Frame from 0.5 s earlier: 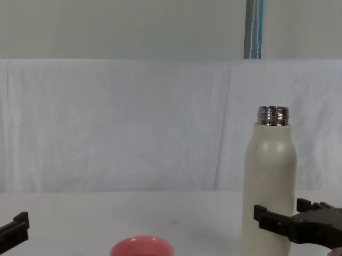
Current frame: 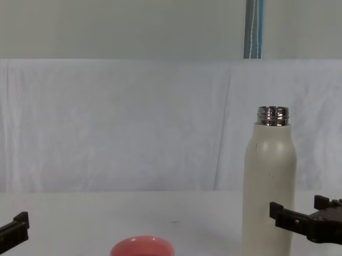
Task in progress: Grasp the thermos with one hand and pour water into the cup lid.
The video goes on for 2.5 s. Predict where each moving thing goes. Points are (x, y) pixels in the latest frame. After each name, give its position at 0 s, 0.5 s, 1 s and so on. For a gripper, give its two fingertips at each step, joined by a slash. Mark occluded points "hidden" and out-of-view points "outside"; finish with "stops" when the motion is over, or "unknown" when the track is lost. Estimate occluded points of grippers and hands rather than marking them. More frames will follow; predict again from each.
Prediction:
robot's right gripper: (269, 204)/(311, 199) (284, 197)/(329, 192) (281, 206)/(329, 199) (272, 222)/(320, 213) stops

